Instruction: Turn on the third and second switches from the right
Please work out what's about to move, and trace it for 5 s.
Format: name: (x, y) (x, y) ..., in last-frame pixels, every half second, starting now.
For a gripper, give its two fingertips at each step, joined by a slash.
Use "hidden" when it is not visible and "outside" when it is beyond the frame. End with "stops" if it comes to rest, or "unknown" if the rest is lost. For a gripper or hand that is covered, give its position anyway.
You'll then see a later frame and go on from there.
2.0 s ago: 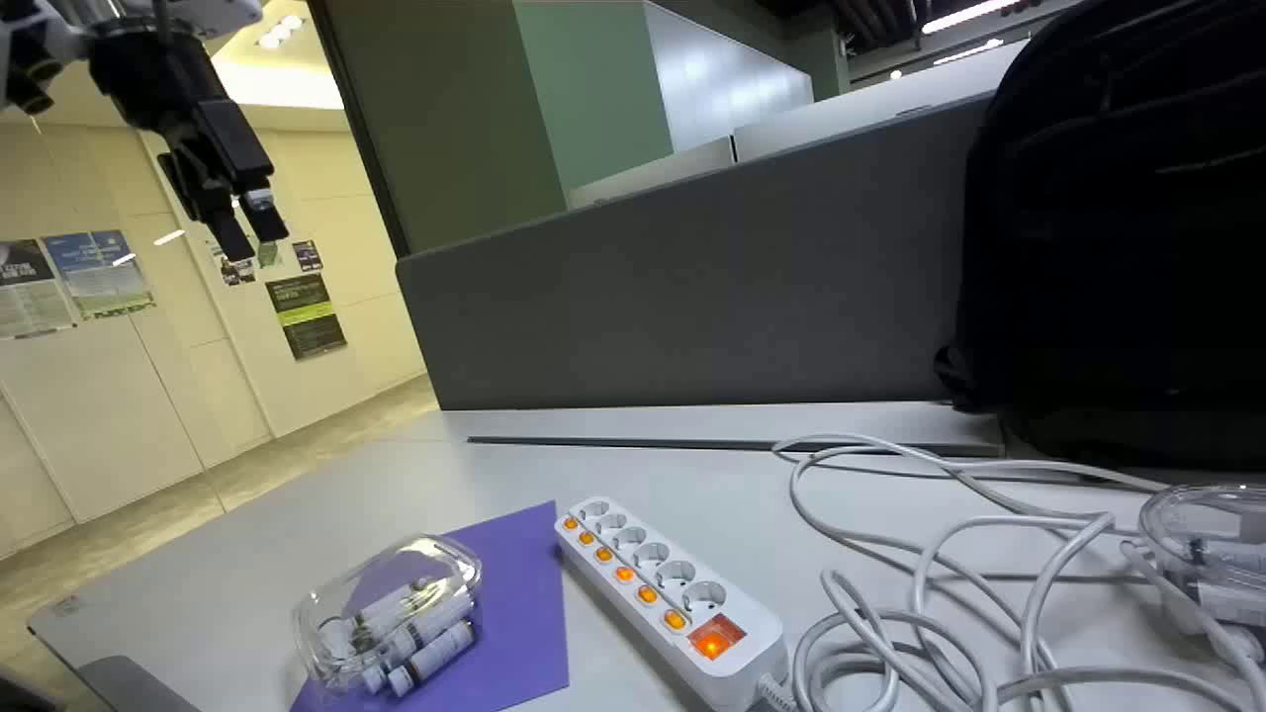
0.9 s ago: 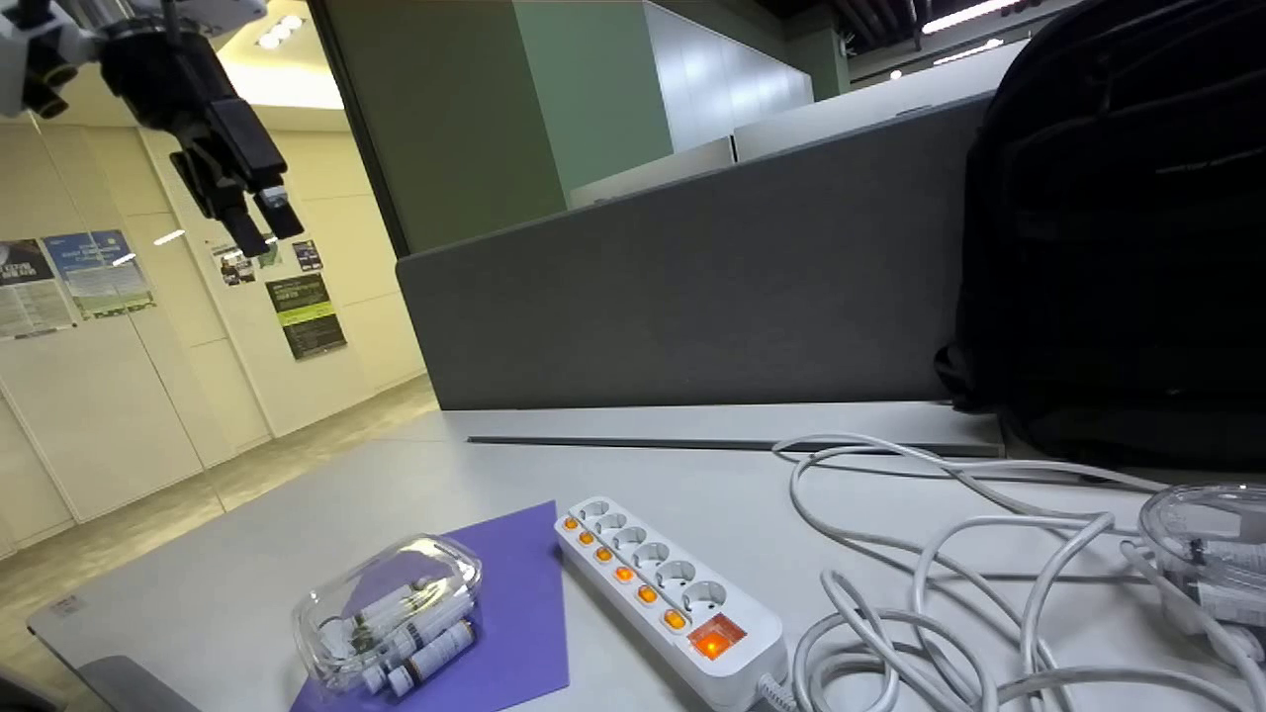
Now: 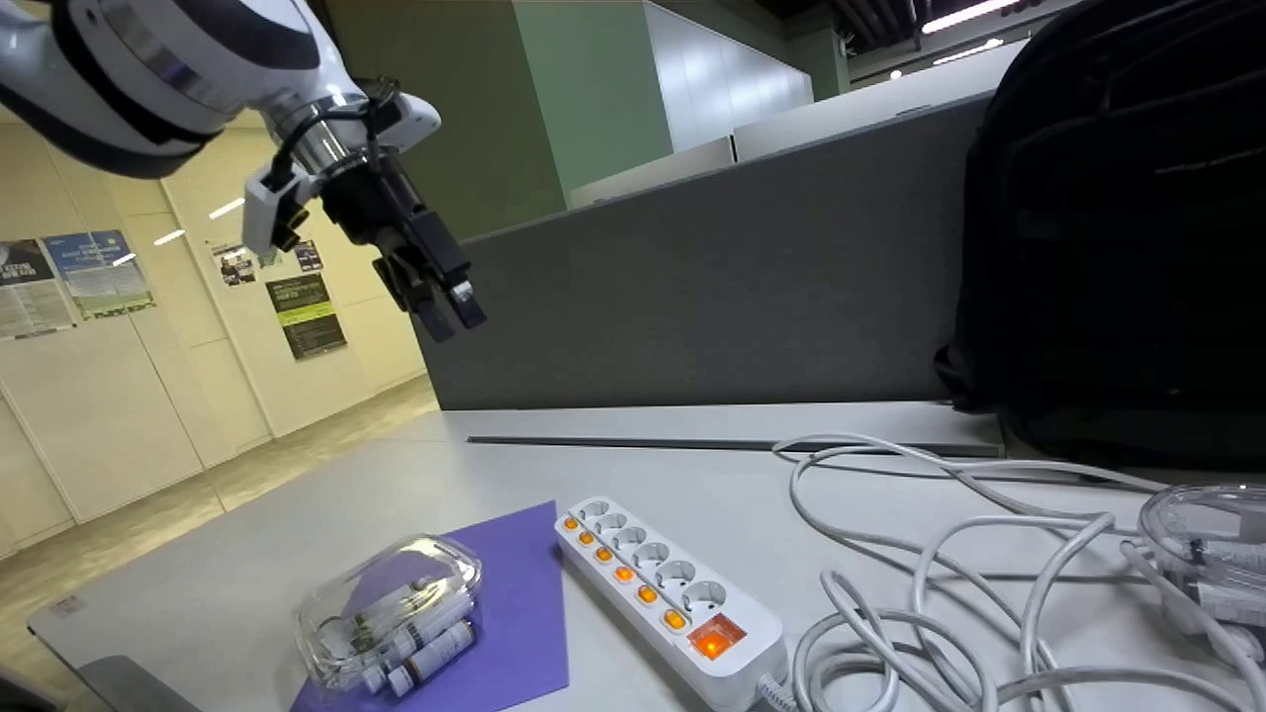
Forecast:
gripper: (478, 323)/(448, 336) (527, 400)/(509, 402) (552, 435)/(547, 434) (548, 447)/(548, 447) (593, 492)/(593, 492) (602, 538)/(602, 538) stops

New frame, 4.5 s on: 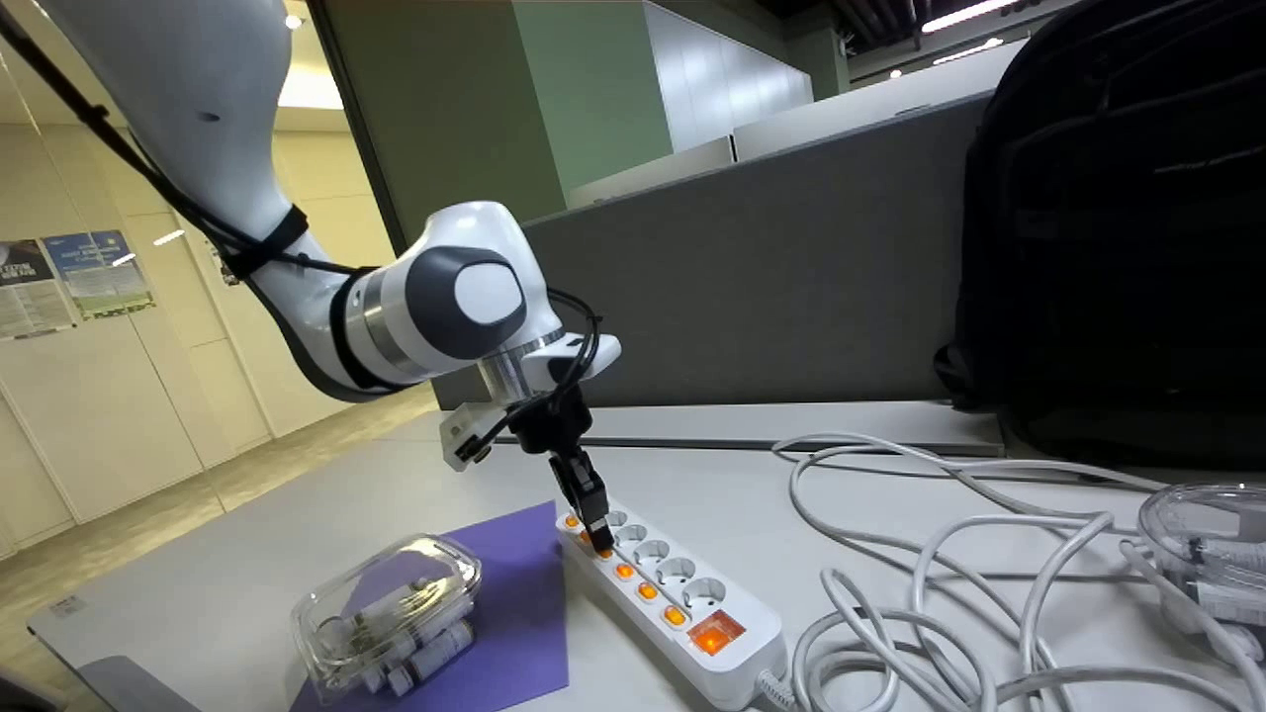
gripper: (605, 543)/(605, 542) (604, 542)/(604, 542) (573, 540)/(573, 540) (566, 526)/(565, 526) (574, 528)/(574, 528) (576, 533)/(576, 533) (577, 535)/(577, 534) (574, 543)/(574, 543) (551, 606)/(551, 606) (567, 588)/(567, 588) (557, 502)/(557, 502)

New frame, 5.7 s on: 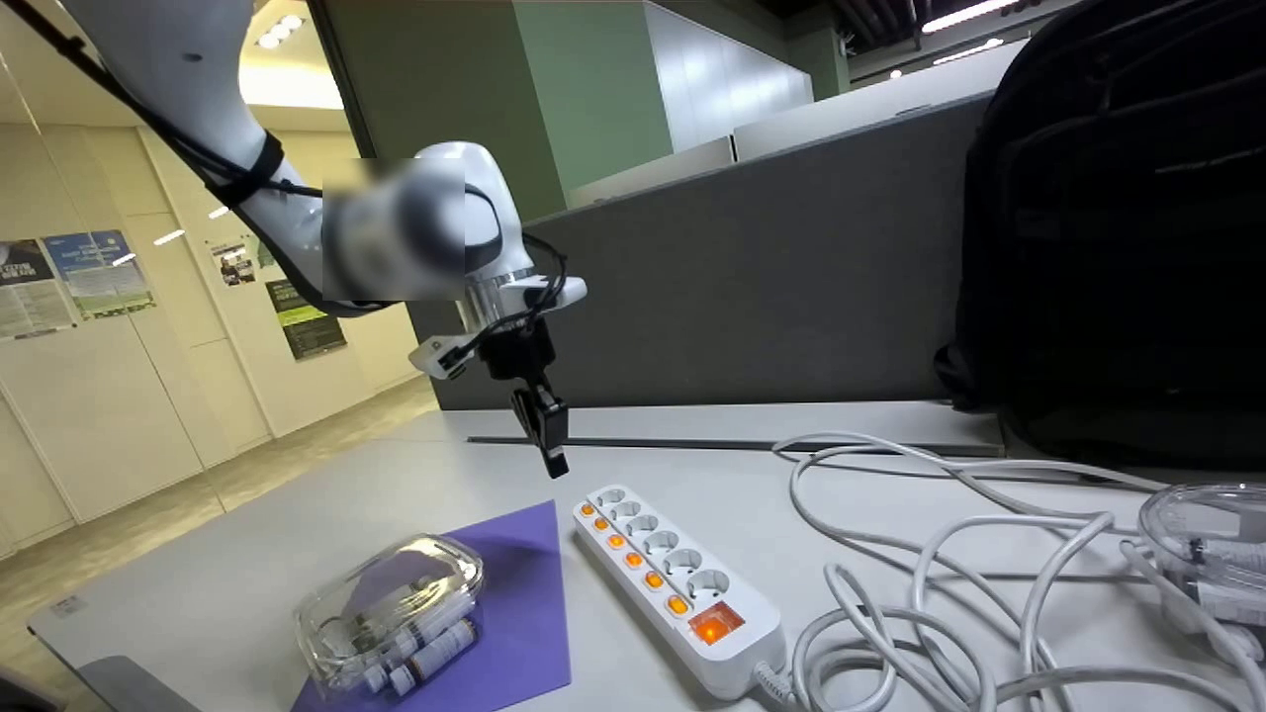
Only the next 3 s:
gripper: (561, 472)/(560, 472) (578, 485)/(578, 485) (600, 497)/(600, 497) (601, 520)/(601, 519) stops

